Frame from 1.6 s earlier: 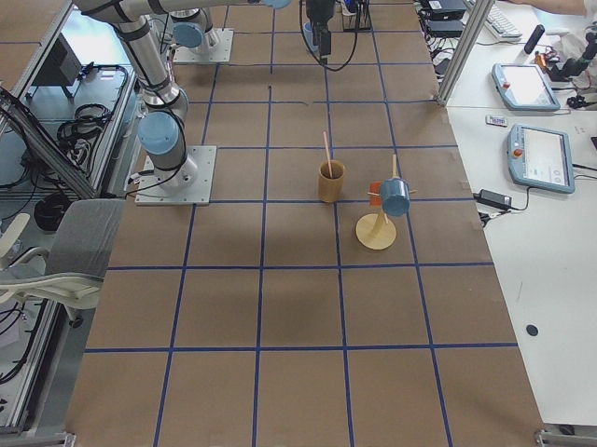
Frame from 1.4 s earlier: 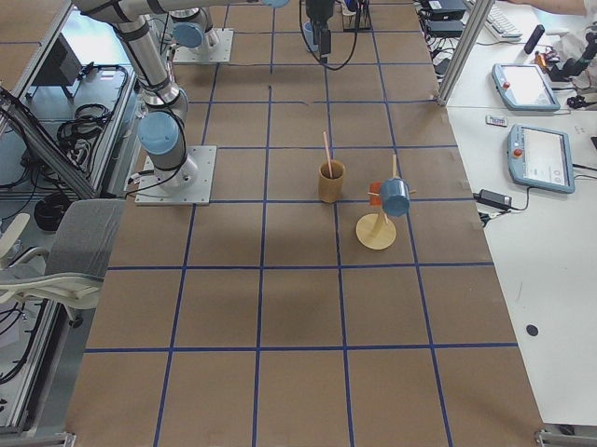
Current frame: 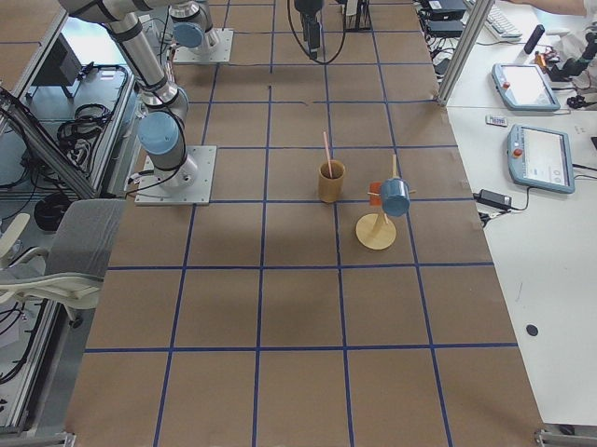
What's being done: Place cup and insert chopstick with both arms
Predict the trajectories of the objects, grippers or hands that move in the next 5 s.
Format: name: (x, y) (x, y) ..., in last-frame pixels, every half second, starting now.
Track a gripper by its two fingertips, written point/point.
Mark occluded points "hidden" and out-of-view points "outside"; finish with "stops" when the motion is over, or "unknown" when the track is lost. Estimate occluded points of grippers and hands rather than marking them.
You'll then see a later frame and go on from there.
light blue cup: (312, 37) (312, 37) (312, 37) hidden hidden hidden hidden hidden hidden hidden (350, 88)
pink chopstick: (328, 161) (328, 161) (328, 161) (328, 161) (328, 161) (328, 161) (329, 161) (329, 161) (336, 146) (344, 127) (352, 108)
right gripper: (314, 59)/(312, 52) (322, 82)/(320, 74) (329, 105)/(323, 94) (335, 123)/(313, 108) (336, 132)/(313, 122) (338, 140)/(313, 137) (336, 142)/(318, 142) (332, 139)/(326, 139) (338, 122)/(334, 122) (347, 102)/(343, 102) (356, 82)/(353, 82)

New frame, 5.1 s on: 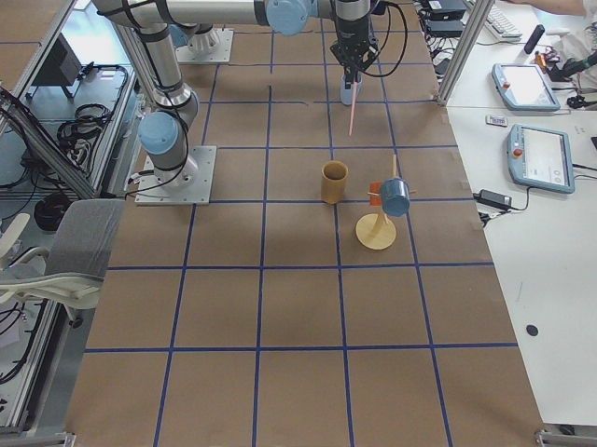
pink chopstick: (353, 106) (349, 93) (348, 82) (349, 75) (351, 68) (351, 68) (347, 75) (345, 79) stops
right gripper: (357, 80)/(354, 80) (355, 70)/(352, 69) (354, 61)/(351, 59) (355, 53)/(352, 52) (356, 46)/(354, 45) (354, 46)/(352, 44) (354, 52)/(352, 48) (358, 54)/(356, 48) (360, 57)/(358, 50) (352, 65)/(350, 58) (344, 73)/(342, 65)

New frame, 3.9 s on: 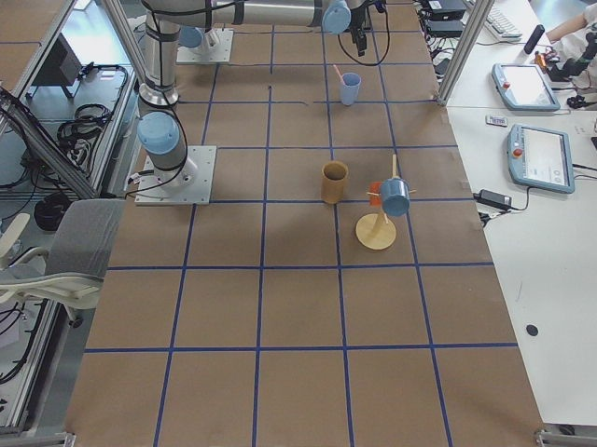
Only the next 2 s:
right gripper: (362, 56)/(360, 48) (354, 64)/(352, 56) (346, 71)/(344, 64) (338, 78)/(336, 70) (336, 75)/(334, 67)

